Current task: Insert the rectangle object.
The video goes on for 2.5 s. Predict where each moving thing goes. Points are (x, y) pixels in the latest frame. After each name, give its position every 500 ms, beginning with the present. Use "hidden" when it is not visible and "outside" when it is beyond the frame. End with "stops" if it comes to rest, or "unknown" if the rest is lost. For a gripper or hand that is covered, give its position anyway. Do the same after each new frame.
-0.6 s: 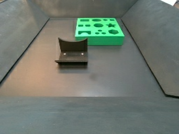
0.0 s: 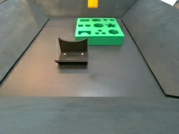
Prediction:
yellow rectangular peg: (93, 4) (89, 7) (85, 9) (84, 10) stops

